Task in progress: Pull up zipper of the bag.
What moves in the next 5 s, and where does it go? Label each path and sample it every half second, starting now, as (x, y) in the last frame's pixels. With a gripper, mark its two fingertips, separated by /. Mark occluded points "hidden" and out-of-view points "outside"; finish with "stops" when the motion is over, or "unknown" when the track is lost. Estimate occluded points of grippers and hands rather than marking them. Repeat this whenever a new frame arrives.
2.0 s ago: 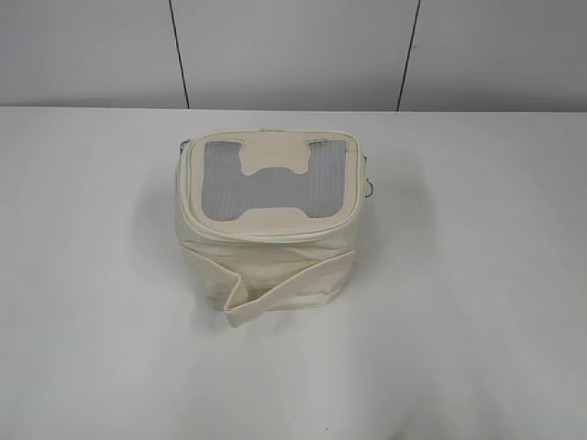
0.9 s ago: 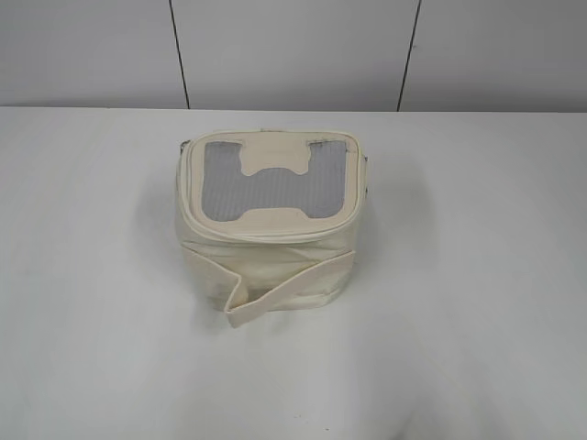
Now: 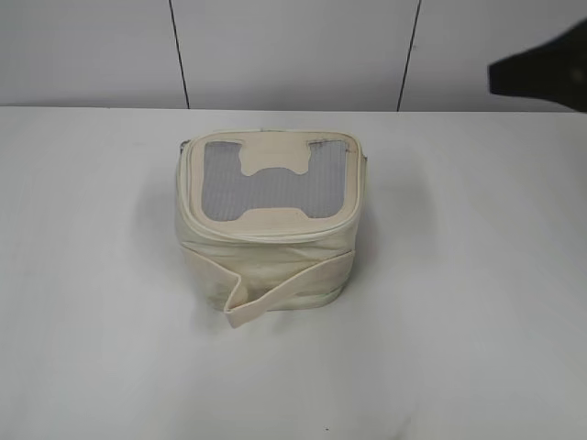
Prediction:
metal ring zipper pull: (183, 163) (183, 163) (183, 163) (183, 163) (183, 163) (183, 163) (183, 163) (185, 162) (184, 162) (181, 159) (166, 149)
robot's left gripper: outside outside outside outside (49, 83)/(65, 84) (150, 169)/(162, 191) (165, 159)/(179, 180) (174, 149)/(189, 171) (184, 164)/(198, 182) (198, 173)/(199, 174) (166, 154)/(167, 155)
robot's right gripper: (482, 72)/(509, 61) (275, 71)/(288, 63) (238, 129)/(250, 121) (244, 141)/(245, 140) stops

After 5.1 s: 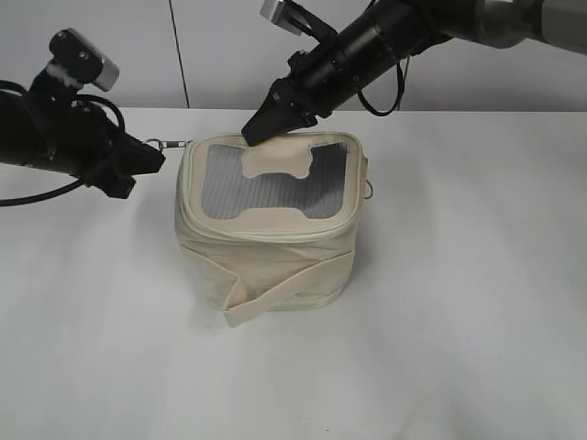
metal ring zipper pull: (162, 147) (173, 155) (174, 173) (178, 172) (183, 169) (184, 159) (183, 158) (178, 148) (173, 165) (169, 191) (165, 218)
robot's left gripper: (157, 161)/(158, 162) (129, 187)/(129, 187) (122, 220)/(123, 221) (141, 174)/(162, 197) (169, 164)/(190, 188) (175, 155)/(187, 167) (180, 158)/(192, 171) (186, 161)/(186, 161) (159, 175)/(159, 175) (150, 196)/(151, 196) (163, 238)/(164, 239)

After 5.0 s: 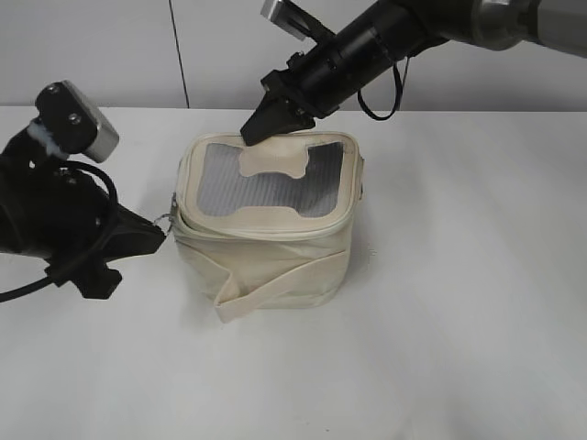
metal ring zipper pull: (165, 220) (197, 249) (267, 270) (254, 269) (258, 267) (259, 267) (259, 267) (259, 265) (260, 264) stops
metal ring zipper pull: (360, 183) (362, 183) (364, 181) (362, 179) (360, 178) (360, 178) (361, 179) (360, 181) (360, 182) (366, 187) (376, 194)
robot's left gripper: (161, 240)/(161, 241) (200, 279)/(201, 280) (278, 302)/(279, 305) (191, 239)/(208, 264) (246, 78)/(260, 89) (317, 124)/(327, 134) (309, 137)/(319, 147) (312, 142)/(313, 144) stops
robot's right gripper: (246, 140)/(248, 140) (245, 140)/(247, 140) (245, 143)/(247, 143) (290, 112)/(307, 117) (381, 143)/(396, 146) (374, 178)/(397, 175) (375, 174)/(398, 171) (370, 198)/(392, 191) (350, 198)/(371, 186) (334, 188)/(343, 183) (361, 205)/(361, 204)

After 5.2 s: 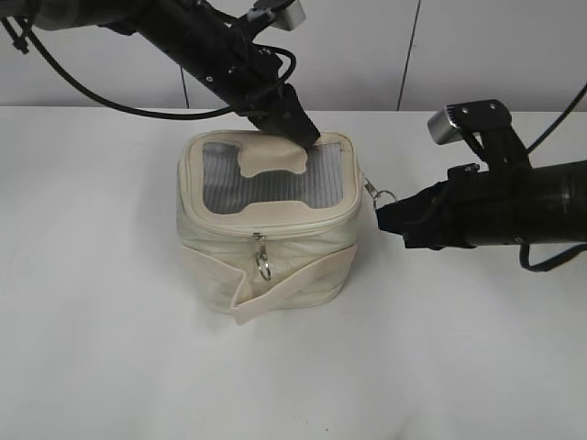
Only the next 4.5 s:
metal ring zipper pull: (262, 260) (259, 259) (255, 258) (251, 257) (248, 256) stops
metal ring zipper pull: (380, 197) (332, 222) (285, 247) (266, 258) stops
robot's left gripper: (311, 140)/(313, 141) (318, 138)/(320, 139) (327, 140)/(329, 141) (304, 90)/(318, 94) (158, 79)/(178, 84) outside stops
robot's right gripper: (378, 219)/(378, 218) (334, 282)/(335, 282) (230, 292)/(231, 291) (312, 317)/(343, 307) (485, 335)/(525, 313) outside stops

